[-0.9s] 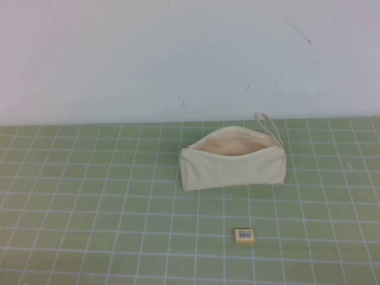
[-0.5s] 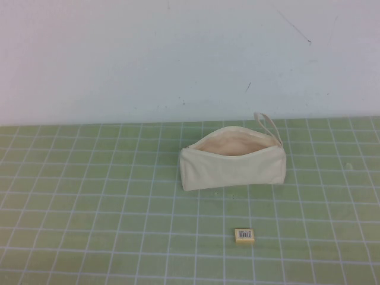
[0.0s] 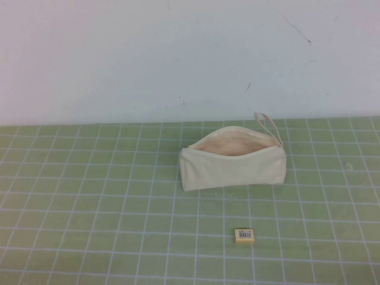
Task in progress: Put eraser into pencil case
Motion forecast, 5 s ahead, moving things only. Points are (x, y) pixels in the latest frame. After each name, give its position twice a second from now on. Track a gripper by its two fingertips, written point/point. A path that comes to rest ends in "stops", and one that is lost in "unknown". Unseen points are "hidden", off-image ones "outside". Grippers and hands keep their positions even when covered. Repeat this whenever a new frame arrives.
small yellow eraser: (245, 236) (245, 236) (245, 236) (245, 236) (245, 236) (245, 236) (244, 221) (243, 203) (234, 150) hidden hidden
robot's right gripper: outside outside outside outside (311, 232)/(311, 232) (251, 246)/(251, 230) (245, 244)/(245, 224) (247, 237)/(248, 226) (227, 132)/(233, 121) (229, 139)/(238, 128) (243, 118)/(248, 113)

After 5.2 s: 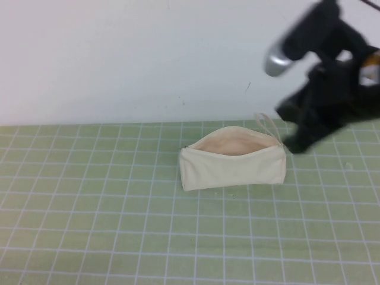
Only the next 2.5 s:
robot's right gripper: (283, 112)/(283, 112) outside outside outside outside outside

